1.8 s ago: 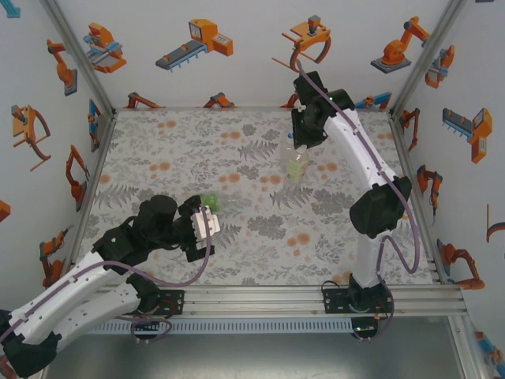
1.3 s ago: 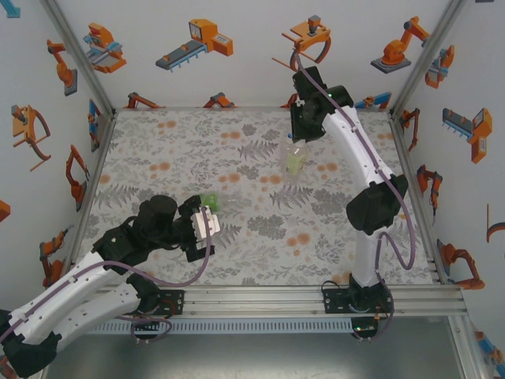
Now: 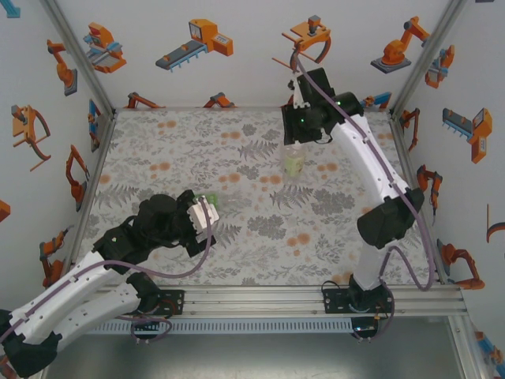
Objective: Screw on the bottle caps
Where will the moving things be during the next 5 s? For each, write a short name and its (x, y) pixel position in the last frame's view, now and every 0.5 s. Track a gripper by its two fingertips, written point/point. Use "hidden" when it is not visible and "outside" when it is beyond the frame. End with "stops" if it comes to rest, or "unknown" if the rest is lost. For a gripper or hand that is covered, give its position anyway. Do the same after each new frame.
green-label clear bottle: (213, 203) (213, 203) (213, 203) (212, 205) (218, 209) (228, 216) (238, 223) (230, 224) (217, 224) (207, 224) (207, 223)
robot's left gripper: (206, 203)/(220, 233) (173, 188)/(199, 209) (174, 190)/(200, 211) (175, 190)/(200, 211) (177, 190)/(201, 212) (181, 193)/(204, 217) (195, 199)/(213, 226) (212, 211)/(221, 240) (213, 210)/(222, 238) (216, 216)/(222, 238) (219, 221)/(222, 237)
robot's right gripper: (284, 128)/(298, 127) (236, 177)/(246, 162) (215, 208)/(216, 187) (204, 211)/(204, 194) (206, 212)/(206, 199) (234, 220)/(232, 204) (250, 234)/(240, 222) (235, 232)/(223, 227) (217, 232)/(205, 229) (213, 231)/(202, 228) (215, 237)/(202, 234)

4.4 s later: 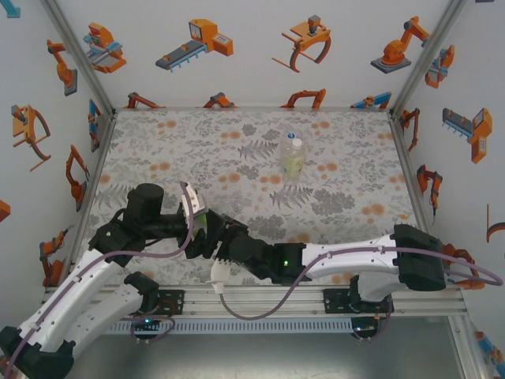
translucent bottle cap: (291, 223) (291, 223) (291, 223) hidden (291, 223) (291, 223) (291, 223) (291, 223) (291, 223) (291, 223) (277, 215)
robot's left gripper: (215, 215)/(221, 237) (218, 220)/(222, 237) (219, 219)/(222, 235) (217, 216)/(221, 232) (210, 211)/(217, 227) stops
robot's right gripper: (214, 231)/(202, 227) (214, 236)/(202, 233) (225, 232)/(210, 226) (253, 213)/(251, 191) (278, 202)/(298, 188) (286, 207)/(305, 204) (285, 211)/(301, 209) (285, 208)/(297, 207) (285, 210)/(296, 209) (285, 210)/(294, 209) (270, 197)/(278, 195)

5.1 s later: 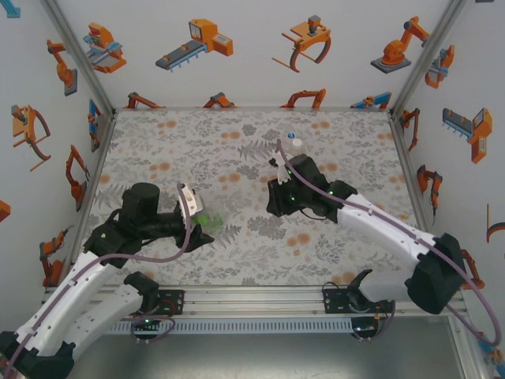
green-label clear bottle: (211, 220) (213, 227) (216, 235) (218, 239) (217, 240) (217, 241) (216, 245) (215, 247) (215, 247) (213, 243) (214, 235)
translucent bottle cap: (274, 212) (263, 221) (252, 230) (244, 236) (242, 236) (239, 237) (238, 240) (236, 242) (234, 242) (233, 237) (231, 225)
robot's left gripper: (213, 214)/(218, 231) (219, 231)/(219, 250) (219, 233)/(220, 252) (220, 235)/(220, 254) (220, 235)/(220, 255) (220, 237)/(220, 256) (220, 239)/(218, 259) (219, 241)/(217, 262) (219, 242)/(217, 262) (218, 240)/(217, 260) (215, 226)/(218, 244)
robot's right gripper: (265, 196)/(273, 193) (259, 213)/(261, 202) (247, 241)/(245, 227) (239, 243)/(236, 230) (236, 245)/(234, 231) (235, 248)/(232, 234) (236, 251)/(232, 237) (233, 254)/(228, 240) (230, 250)/(228, 235) (230, 244)/(229, 230) (229, 206)/(236, 203)

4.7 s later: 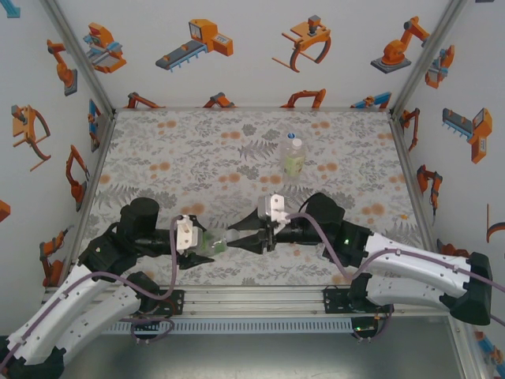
green-label clear bottle: (213, 242) (215, 231) (216, 233) (219, 236) (221, 239) stops
translucent bottle cap: (232, 235) (230, 221) (233, 222) (237, 227) (240, 234) (240, 234) (237, 233) stops
robot's left gripper: (218, 237)/(217, 257) (216, 224)/(219, 242) (219, 225)/(221, 242) (223, 229)/(223, 248) (225, 235)/(224, 254) (226, 236)/(224, 254) (226, 236)/(224, 254) (223, 234)/(222, 252) (219, 229)/(220, 247) (221, 228)/(222, 246) (225, 236)/(224, 255)
robot's right gripper: (228, 236)/(229, 222) (234, 202)/(241, 204) (236, 200)/(246, 205) (242, 204)/(254, 193) (241, 247)/(238, 226) (235, 247)/(231, 228) (234, 245)/(231, 230) (234, 223)/(235, 221) (236, 211)/(241, 210) (237, 209)/(251, 206) (242, 246)/(241, 219)

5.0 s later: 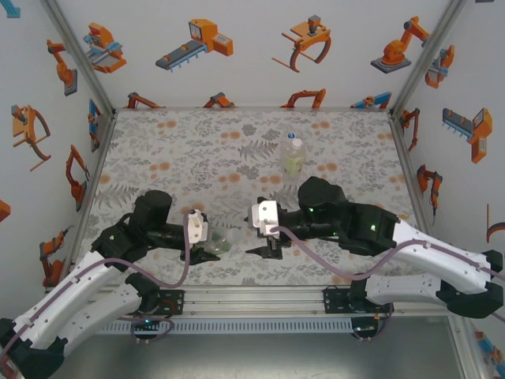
robot's left gripper: (225, 237)/(224, 255) (226, 238)/(224, 256) (226, 238)/(224, 257) (226, 239)/(223, 257) (222, 232)/(222, 250) (220, 229)/(221, 246) (224, 233)/(223, 251) (225, 237)/(223, 254) (225, 237)/(224, 255) (224, 237)/(223, 254) (218, 230)/(220, 247)
robot's right gripper: (240, 247)/(239, 221) (230, 249)/(227, 231) (227, 247)/(224, 231) (225, 244)/(223, 230) (225, 215)/(233, 211) (230, 206)/(240, 208) (229, 220)/(237, 204) (231, 248)/(228, 227) (226, 244)/(223, 226) (221, 232)/(223, 220) (231, 211)/(239, 213)

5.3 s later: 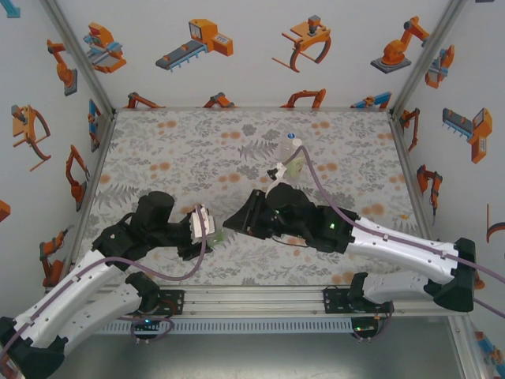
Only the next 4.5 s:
green-label clear bottle: (215, 235) (252, 210) (263, 185) (267, 159) (265, 161) stops
robot's left gripper: (217, 228)/(219, 245) (217, 215)/(222, 244) (218, 215)/(223, 244) (219, 216)/(224, 244) (219, 216)/(224, 244) (216, 209)/(224, 239) (189, 184)/(213, 203) (161, 193)/(188, 200) (153, 181)/(179, 184) (148, 177)/(173, 177)
robot's right gripper: (233, 208)/(240, 212) (262, 187)/(272, 189) (267, 151)/(276, 151) (261, 133)/(271, 132) (259, 137)/(268, 136) (259, 124)/(275, 122) (318, 125)/(350, 126) (345, 180)/(373, 185) (343, 178)/(370, 182) (342, 176)/(369, 180)

